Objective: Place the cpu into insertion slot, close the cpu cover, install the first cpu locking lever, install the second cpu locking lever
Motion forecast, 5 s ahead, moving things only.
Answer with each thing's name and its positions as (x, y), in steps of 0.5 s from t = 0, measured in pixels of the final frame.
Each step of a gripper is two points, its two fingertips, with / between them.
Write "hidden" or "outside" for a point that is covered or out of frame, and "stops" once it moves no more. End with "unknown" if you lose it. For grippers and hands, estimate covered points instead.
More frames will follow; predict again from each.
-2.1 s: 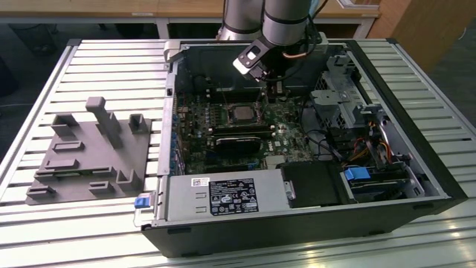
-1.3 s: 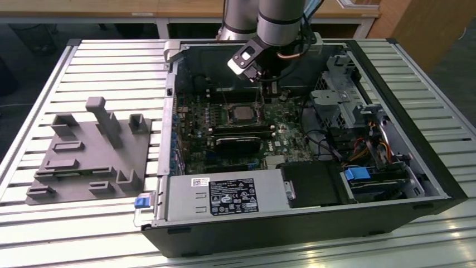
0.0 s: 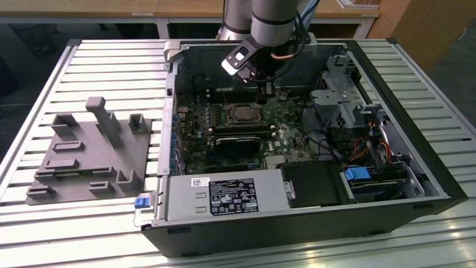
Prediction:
gripper: (261, 108)/(261, 108) (259, 109)/(259, 108) (257, 109)/(257, 109) (256, 109)/(256, 109) (255, 110)/(255, 110) (252, 110)/(252, 110) stops

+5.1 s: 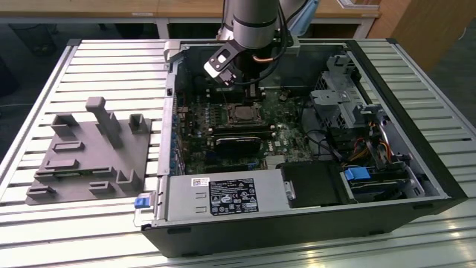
gripper: (248, 110)/(248, 110) (248, 110)/(248, 110) (248, 110)/(248, 109) (249, 108)/(249, 108) (249, 105)/(249, 105) (249, 102)/(249, 102) (250, 99)/(250, 99) stops

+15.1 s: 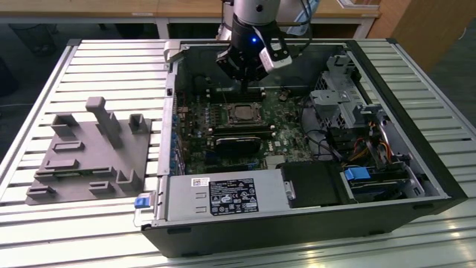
gripper: (243, 98)/(243, 98) (243, 98)/(243, 98) (243, 99)/(243, 99) (239, 99)/(239, 99) (236, 98)/(236, 98) (234, 98)/(234, 98) (232, 98)/(232, 98) (232, 99)/(232, 99) (231, 99)/(231, 99) (230, 99)/(229, 99) (227, 99)/(227, 99)

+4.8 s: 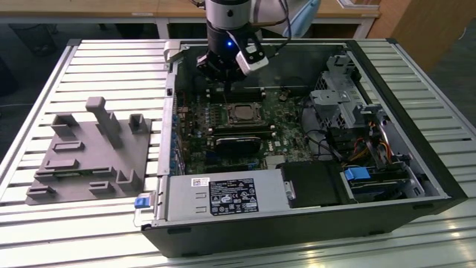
gripper: (228, 99)/(228, 99) (225, 99)/(225, 99) (221, 99)/(221, 99) (219, 99)/(218, 99) (217, 98)/(216, 98) (216, 96)/(216, 96) (216, 95)/(216, 95) (217, 95)/(216, 95) (218, 95)/(218, 95) stops

